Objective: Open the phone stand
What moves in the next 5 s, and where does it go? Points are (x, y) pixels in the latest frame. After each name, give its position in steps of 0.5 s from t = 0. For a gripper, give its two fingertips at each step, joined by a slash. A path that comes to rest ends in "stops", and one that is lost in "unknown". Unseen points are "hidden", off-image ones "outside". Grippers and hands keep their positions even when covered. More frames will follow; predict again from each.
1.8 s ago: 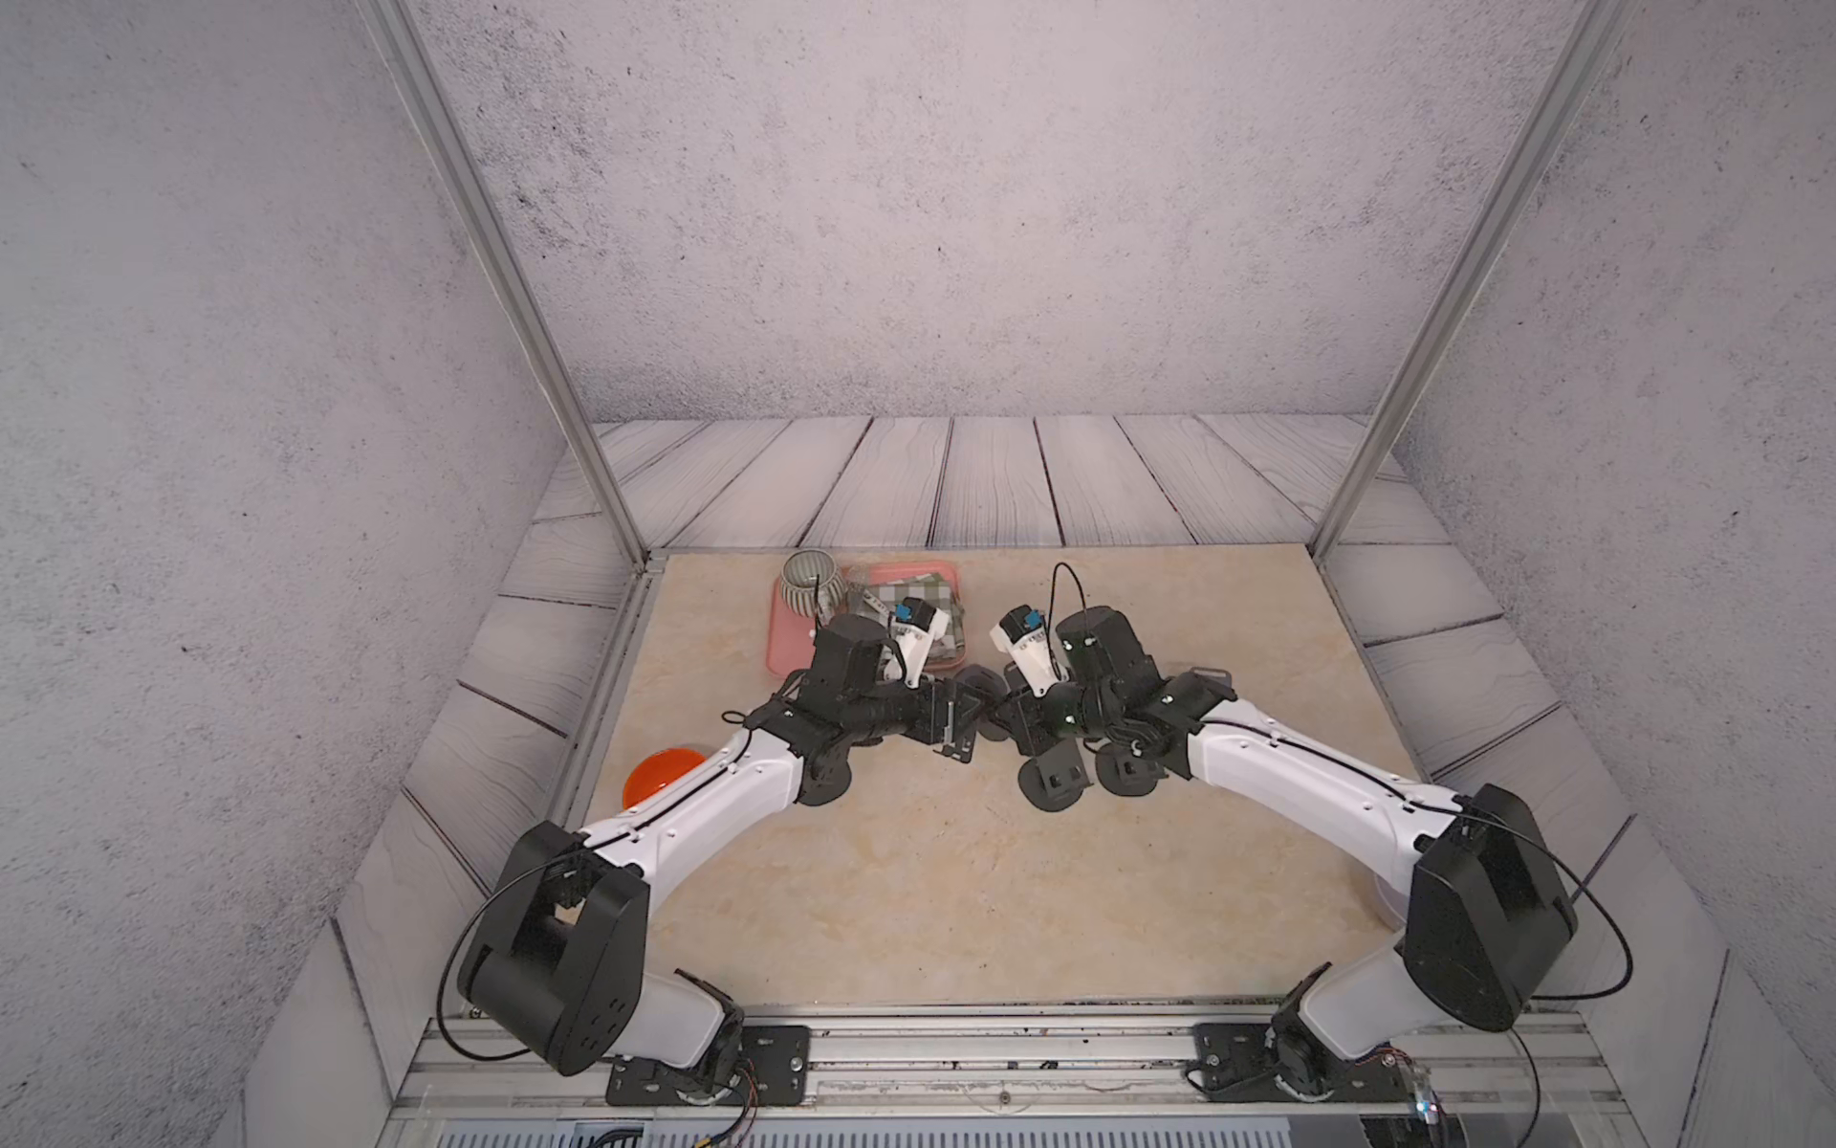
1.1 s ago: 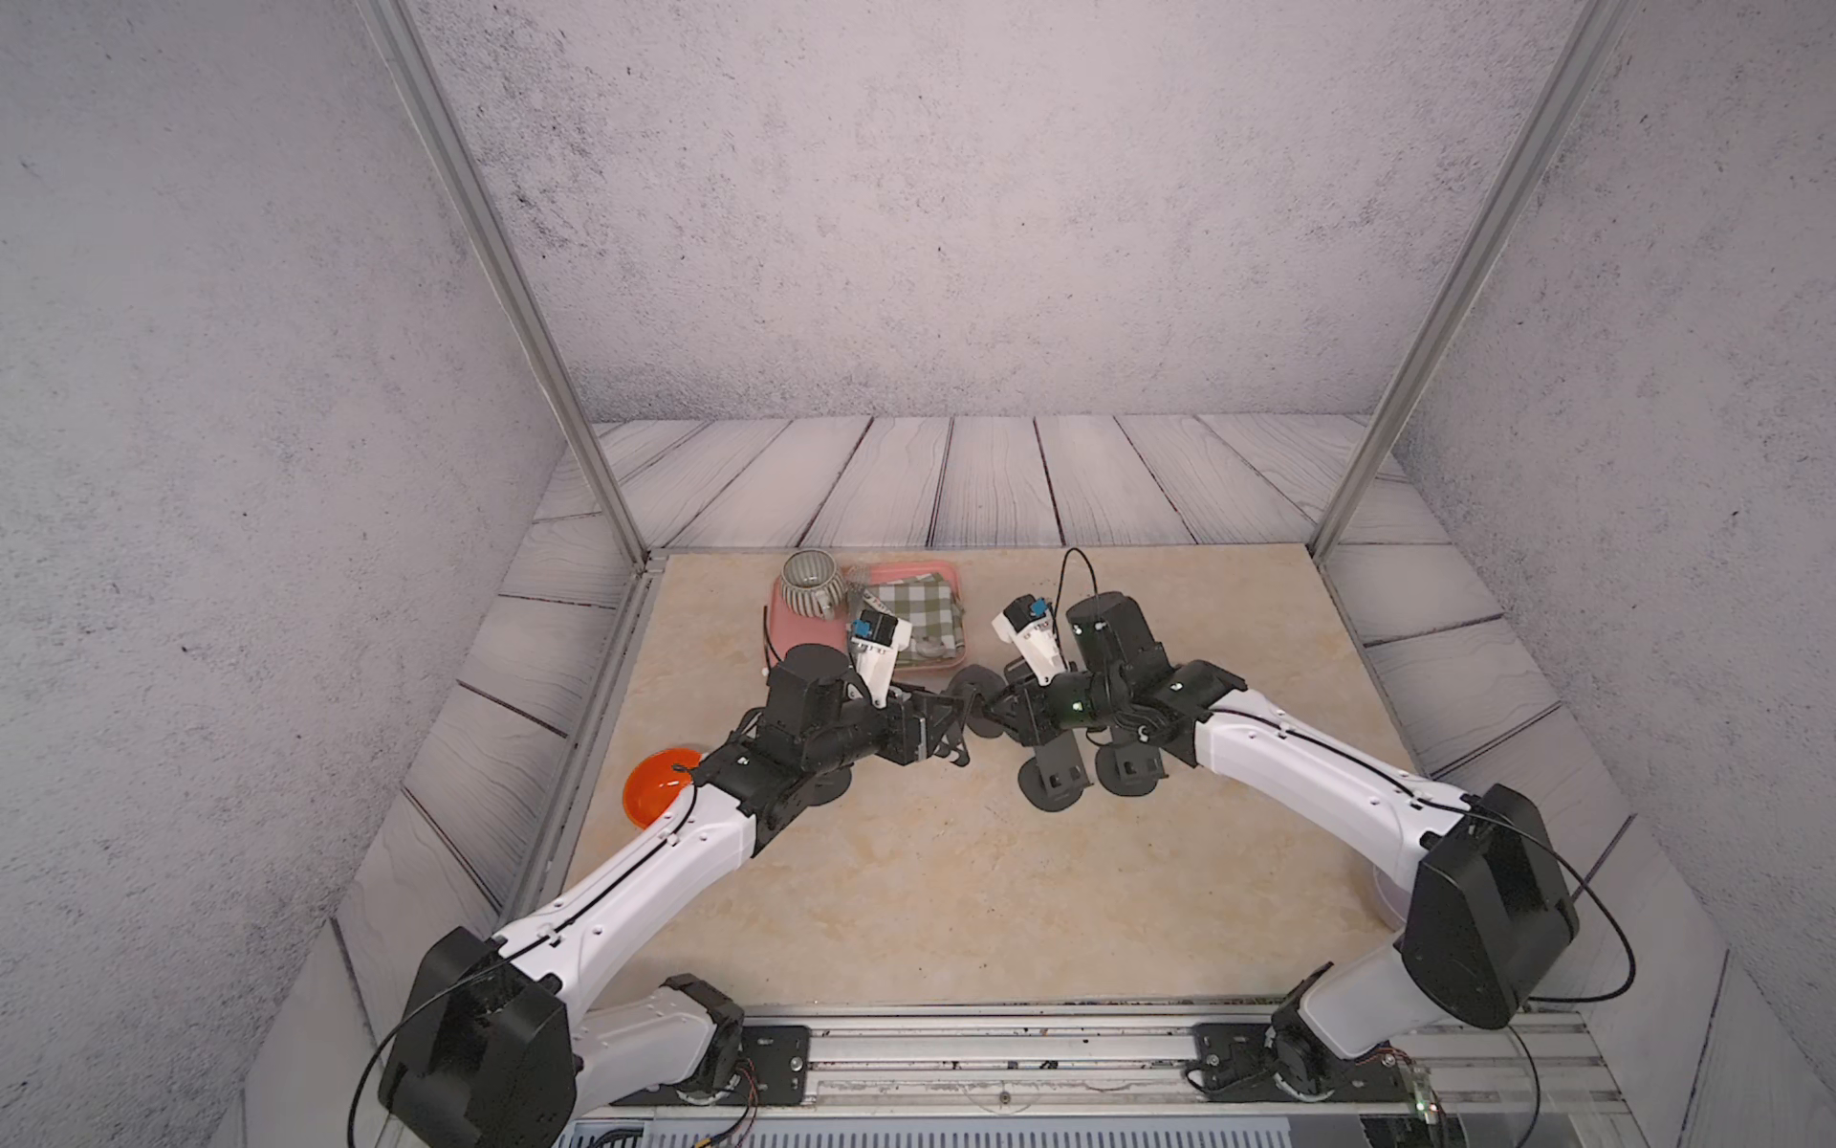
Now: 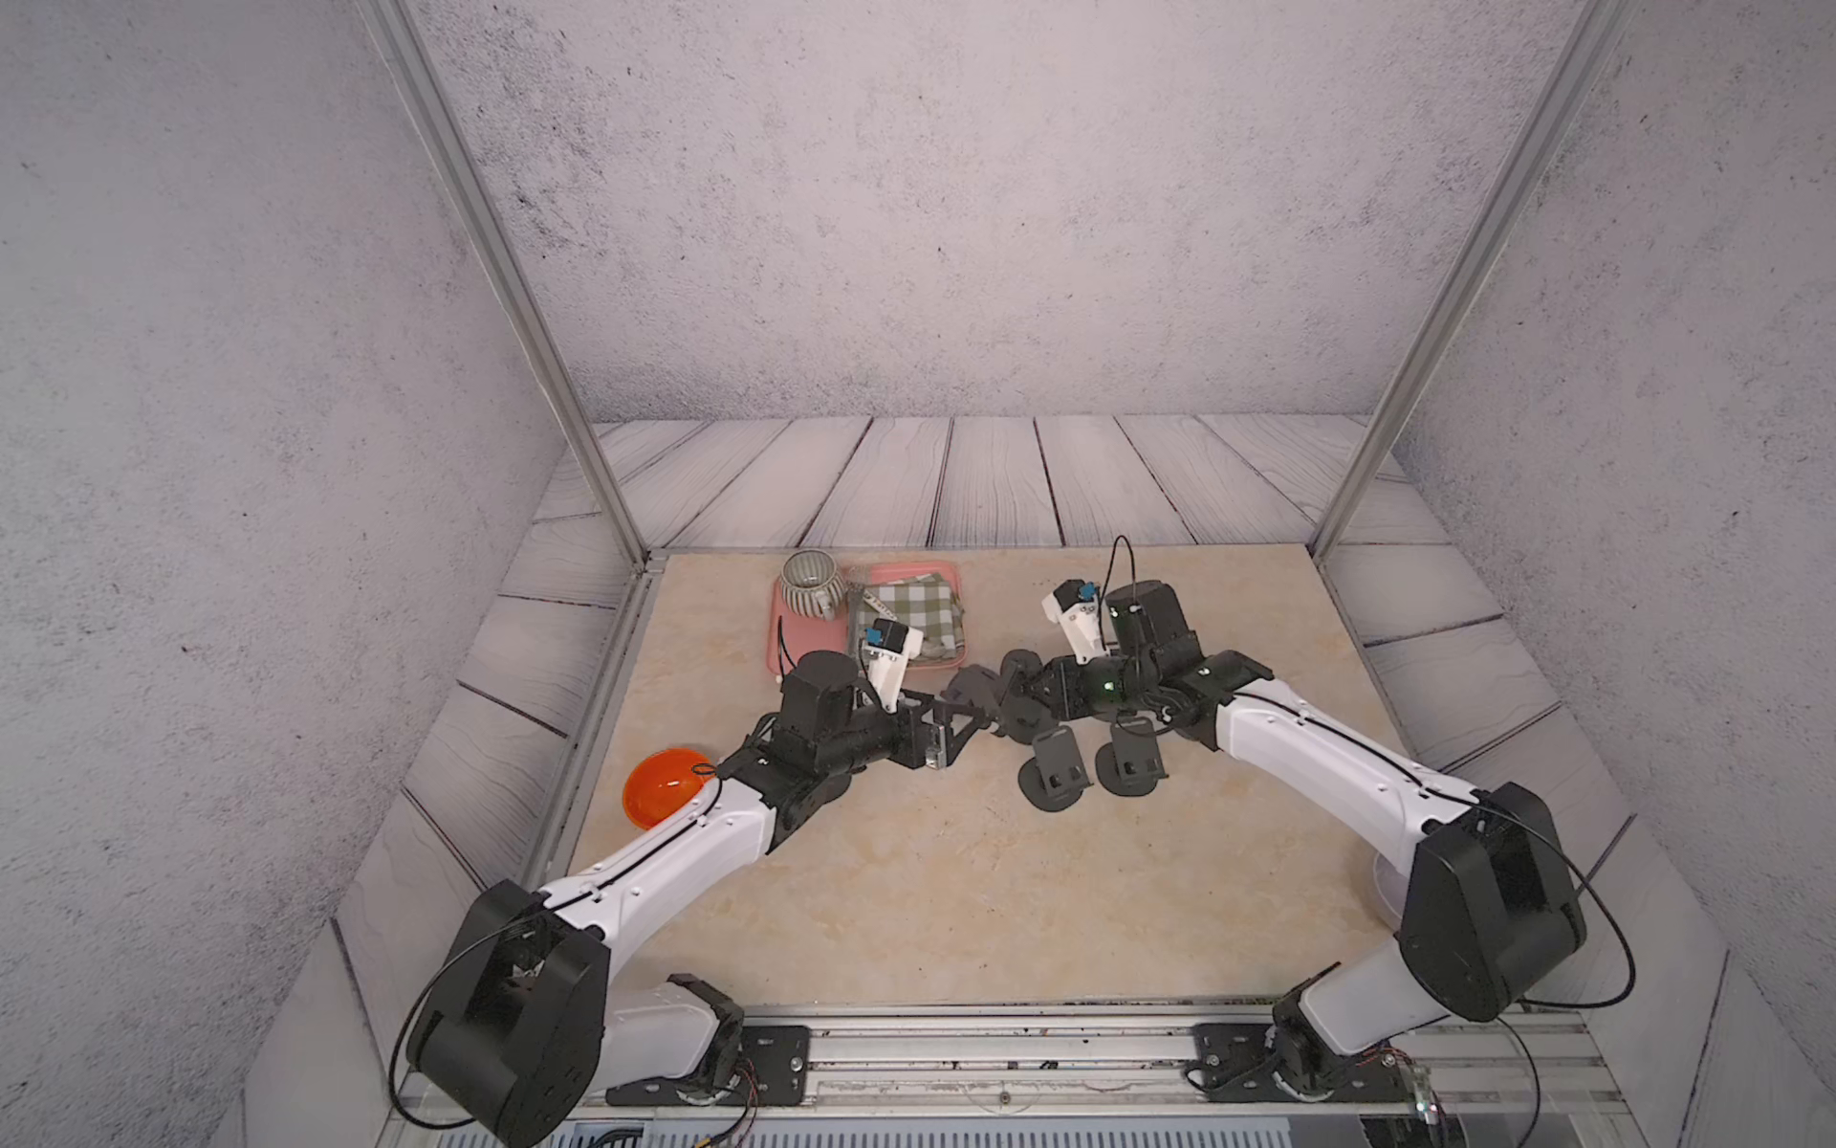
dark grey phone stand: (970, 700) (967, 697) (964, 697) (964, 695) (957, 697) (932, 693) (907, 698) (886, 707) (881, 714) stops
robot's left gripper: (934, 701)/(983, 715) (944, 695)/(995, 707) (961, 683)/(1008, 696) (972, 679)/(1003, 687) (963, 688)/(996, 695) (907, 697)/(948, 703) (879, 671)/(924, 674) (860, 695)/(903, 696) (859, 706)/(901, 706) (847, 713)/(914, 712) (853, 685)/(920, 693)

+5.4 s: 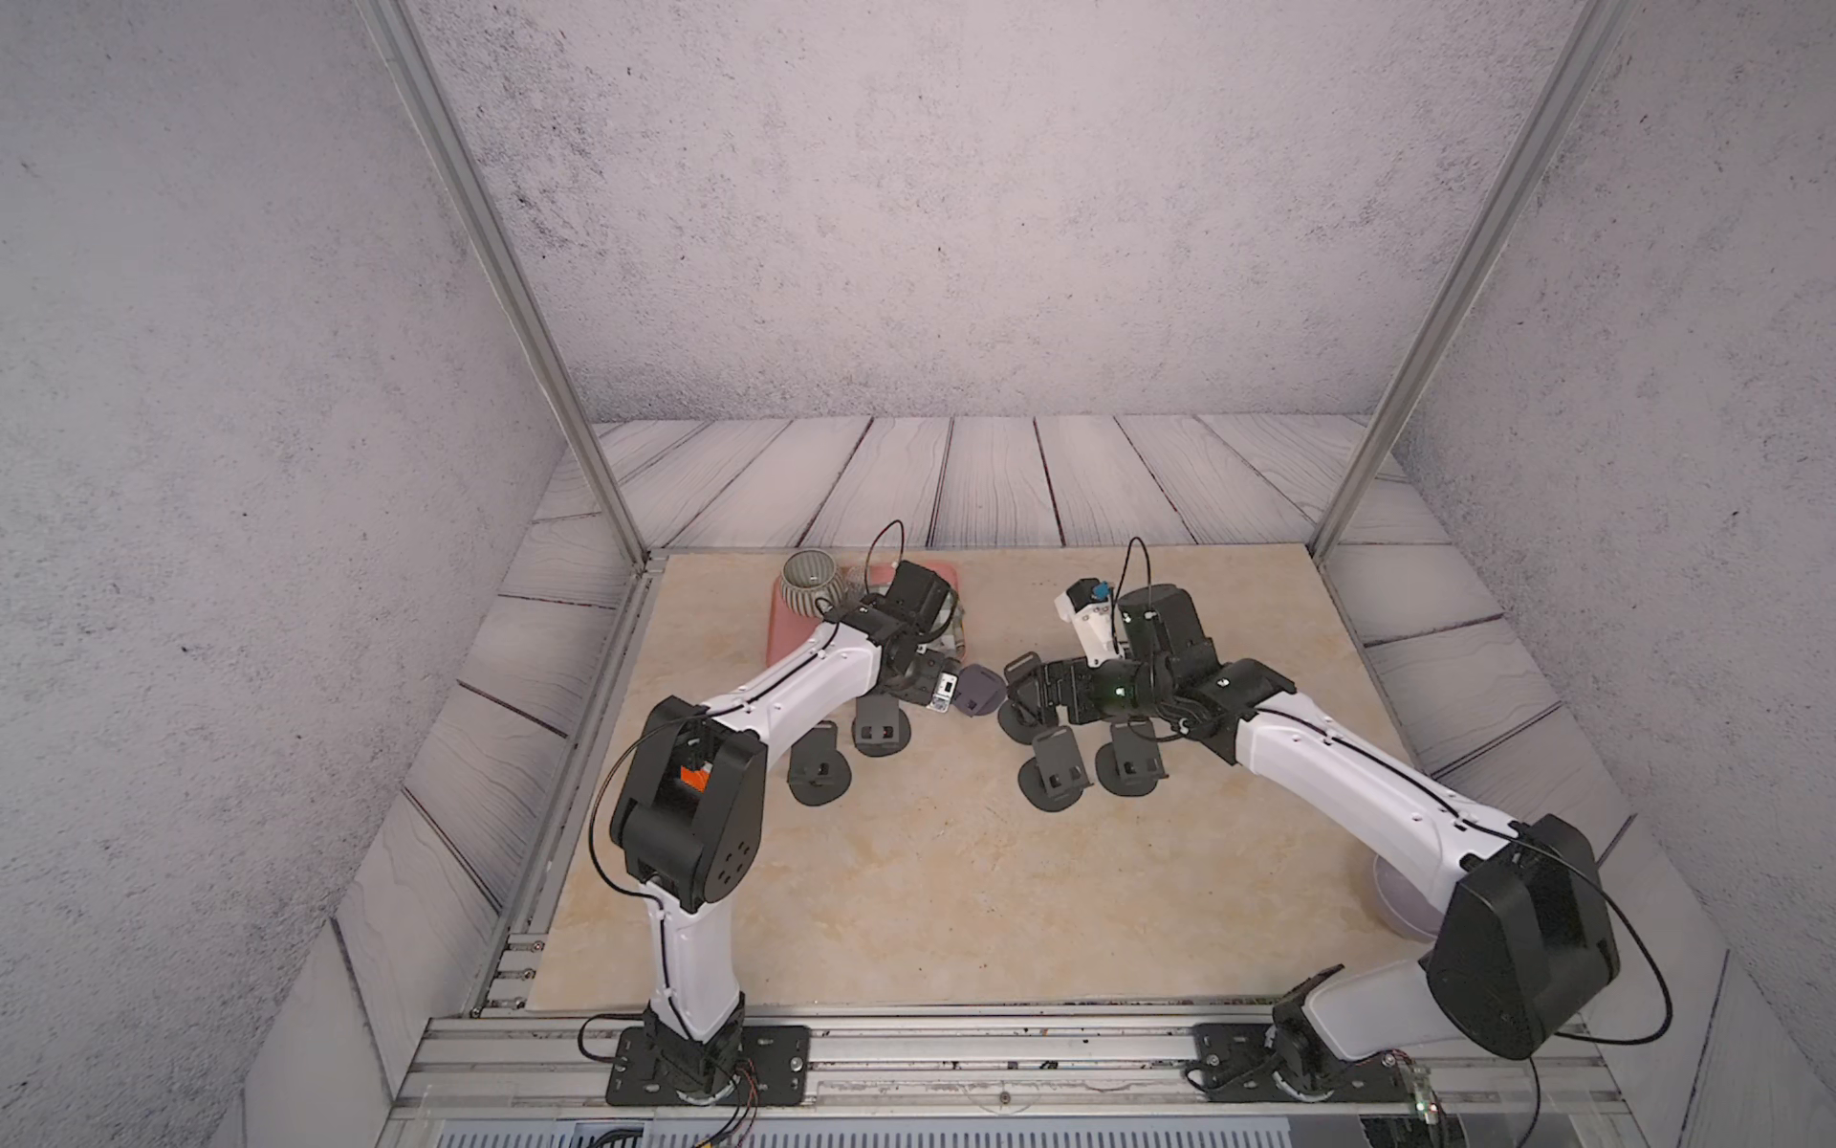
robot's left gripper: (877, 670)/(941, 691) (928, 669)/(986, 698) (939, 690)/(994, 718) (936, 691)/(990, 719) (942, 697)/(985, 719) (948, 697)/(981, 714) (942, 677)/(978, 694) (930, 671)/(968, 686) (937, 685)/(974, 698) (950, 693)/(985, 707) (955, 706)/(988, 718)
robot's right gripper: (1009, 692)/(1062, 682) (1027, 697)/(1084, 685) (1032, 700)/(1090, 688) (1035, 702)/(1093, 689) (1037, 702)/(1096, 690) (1040, 705)/(1098, 693) (1039, 705)/(1097, 693) (1026, 700)/(1080, 693) (1013, 693)/(1058, 691) (1005, 682)/(1044, 682) (997, 681)/(1001, 682)

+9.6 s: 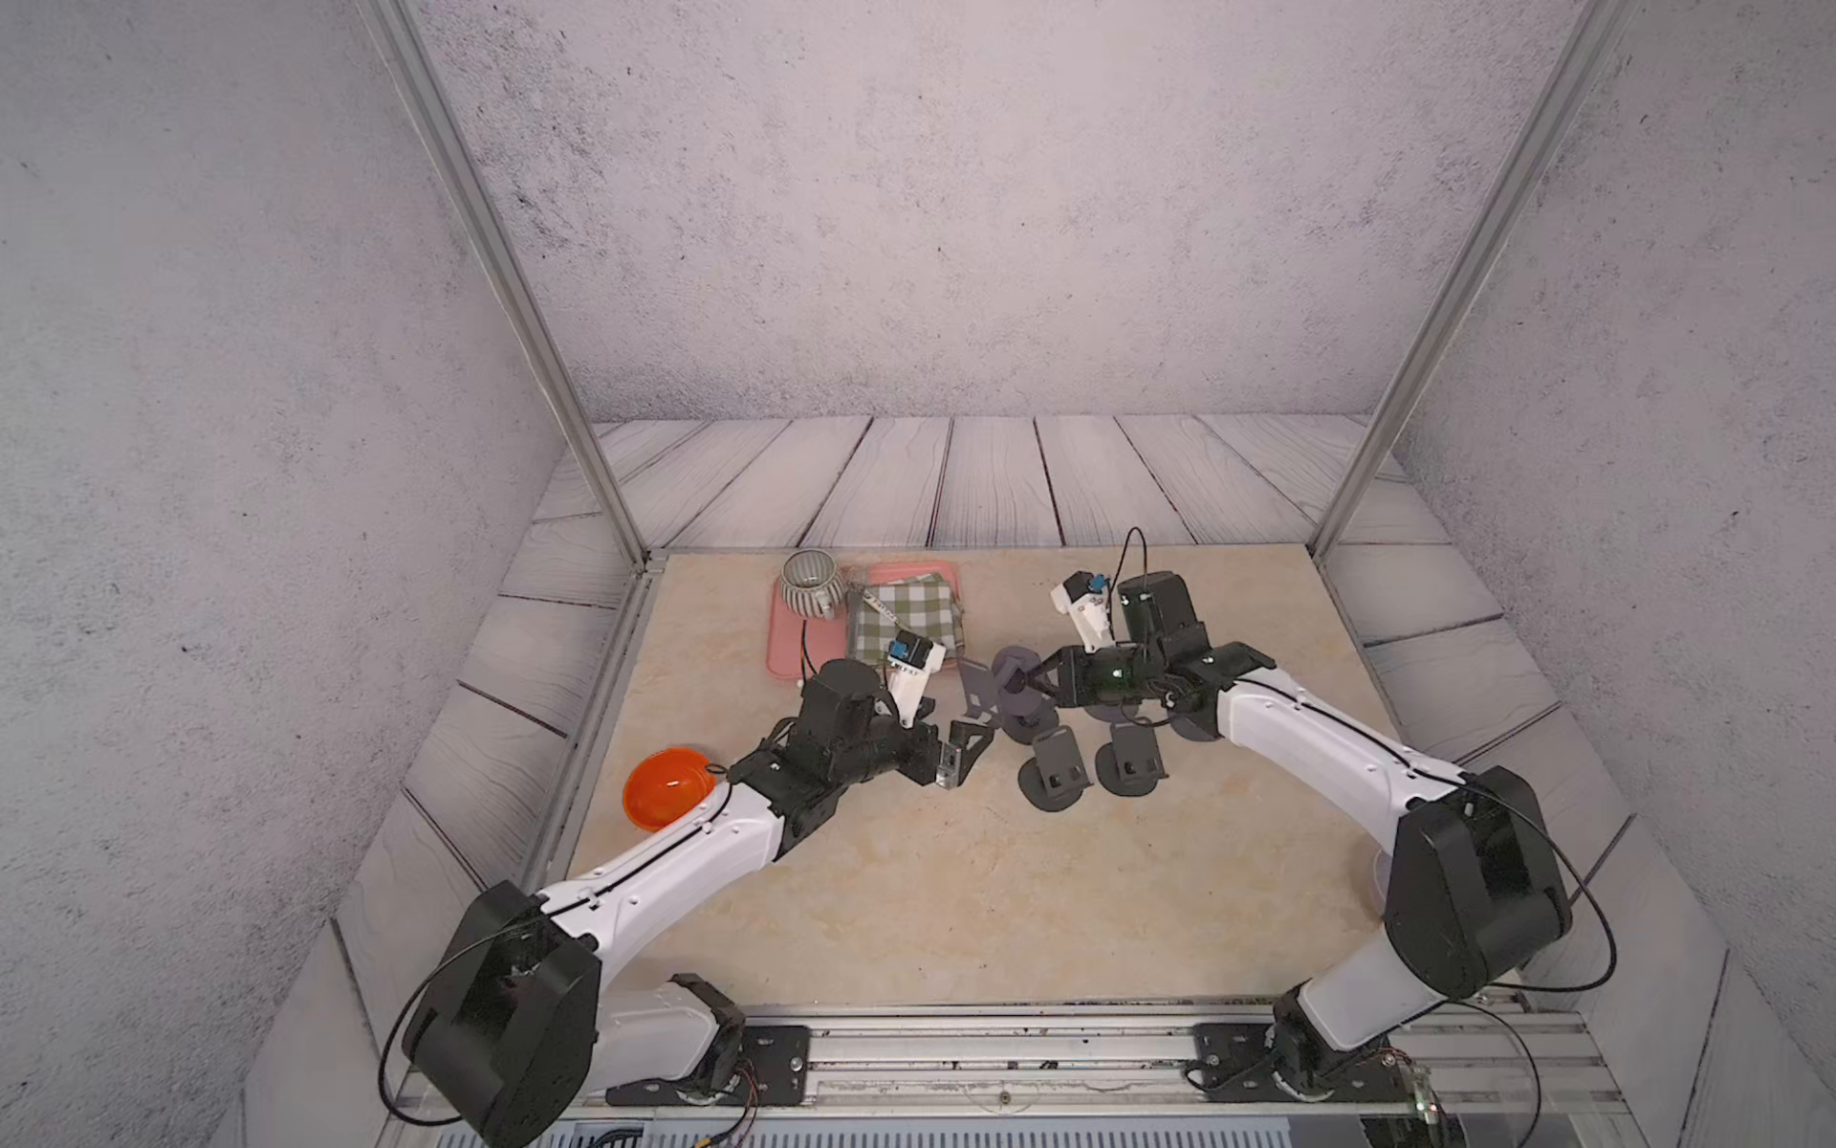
purple phone stand: (998, 683) (998, 683) (998, 682) (990, 680) (969, 680) (953, 688) (947, 706) stops
robot's left gripper: (936, 706)/(993, 734) (950, 684)/(1007, 711) (960, 678)/(1010, 699) (972, 678)/(1007, 692) (937, 673)/(977, 682) (925, 688)/(966, 692) (925, 707)/(965, 710) (927, 708)/(968, 711) (912, 686)/(979, 693) (798, 662)/(876, 664) (693, 641)/(774, 635)
robot's right gripper: (1027, 679)/(1028, 679) (1024, 682)/(1025, 682) (1025, 682)/(1026, 682) (1020, 683)/(1032, 682) (1017, 687)/(1066, 681) (1026, 713)/(1077, 707) (1030, 721)/(1081, 715) (1030, 721)/(1082, 715) (1038, 718)/(1094, 711) (1132, 667)/(1210, 669) (1177, 700)/(1251, 694)

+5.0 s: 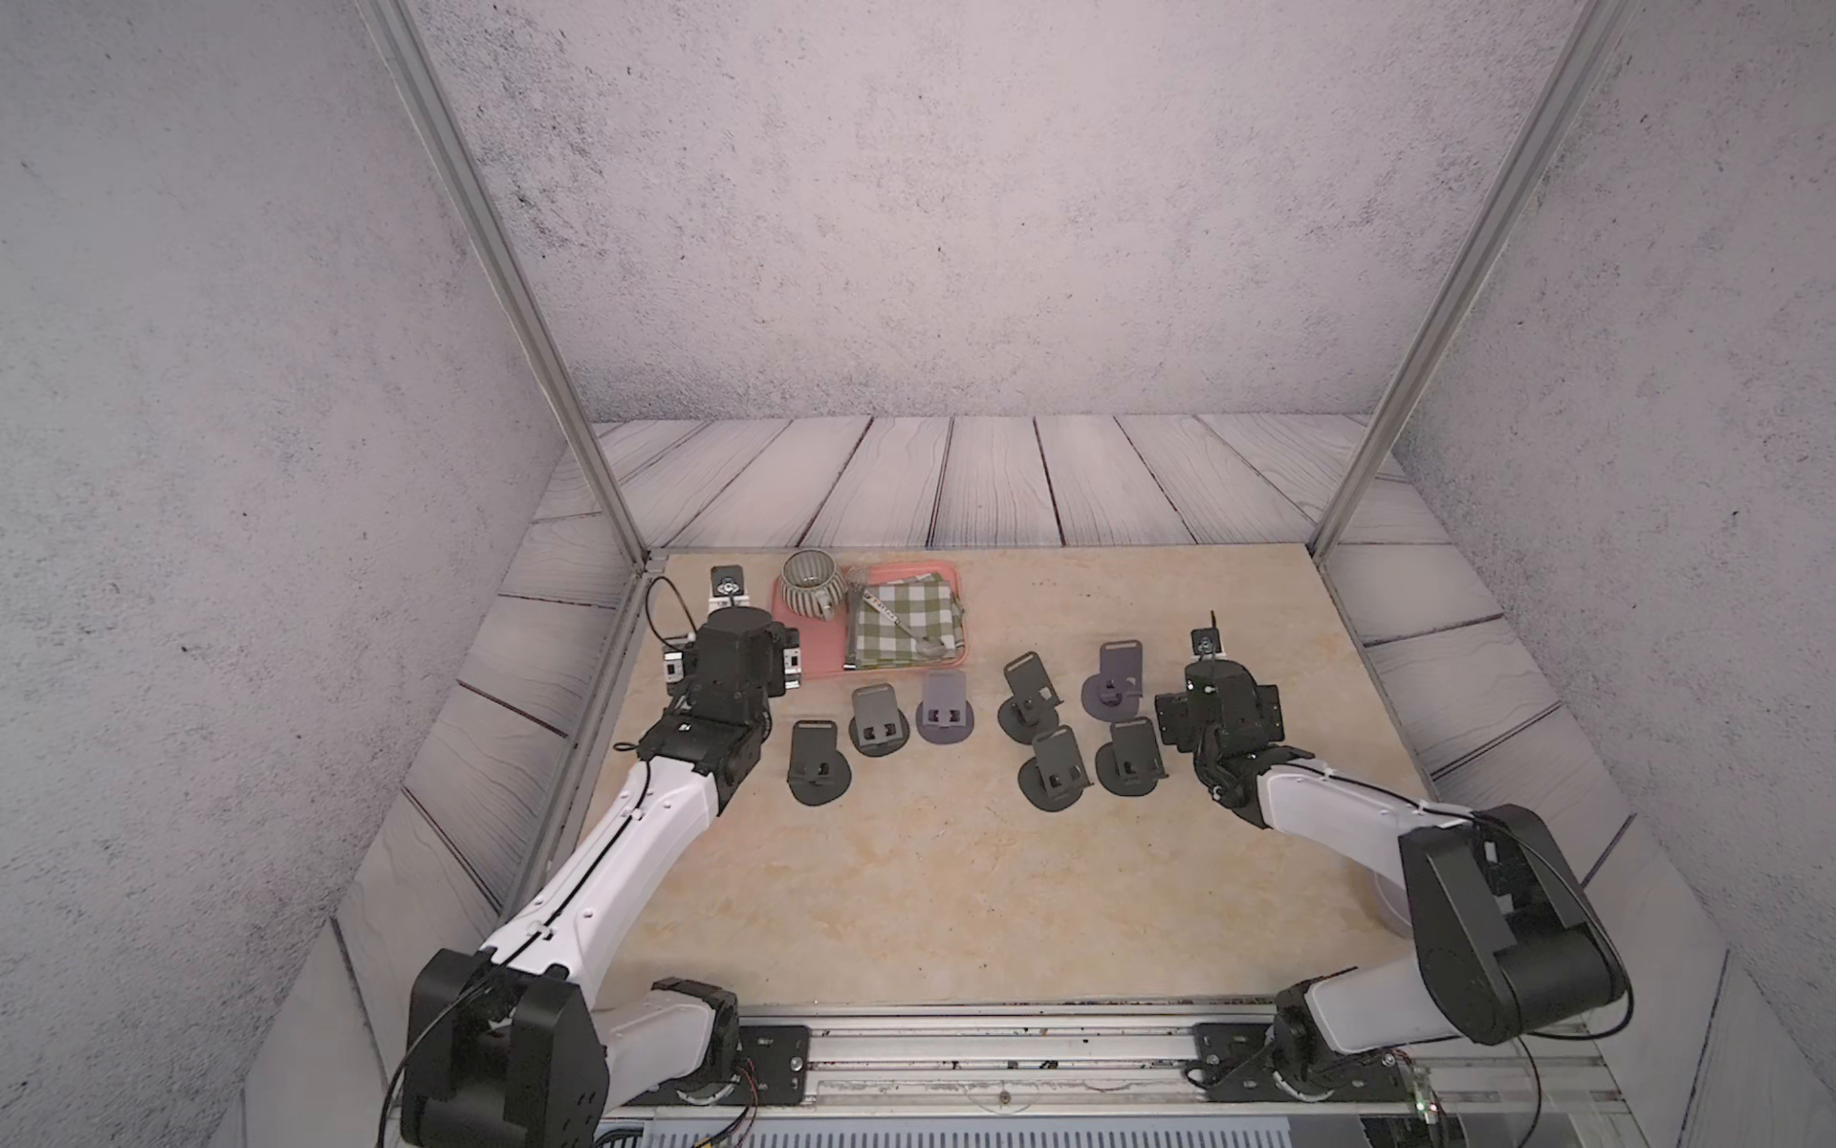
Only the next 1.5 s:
robot's left gripper: (693, 641)/(774, 635) (715, 702)/(788, 706) (701, 701)/(772, 698) (696, 705)/(767, 698)

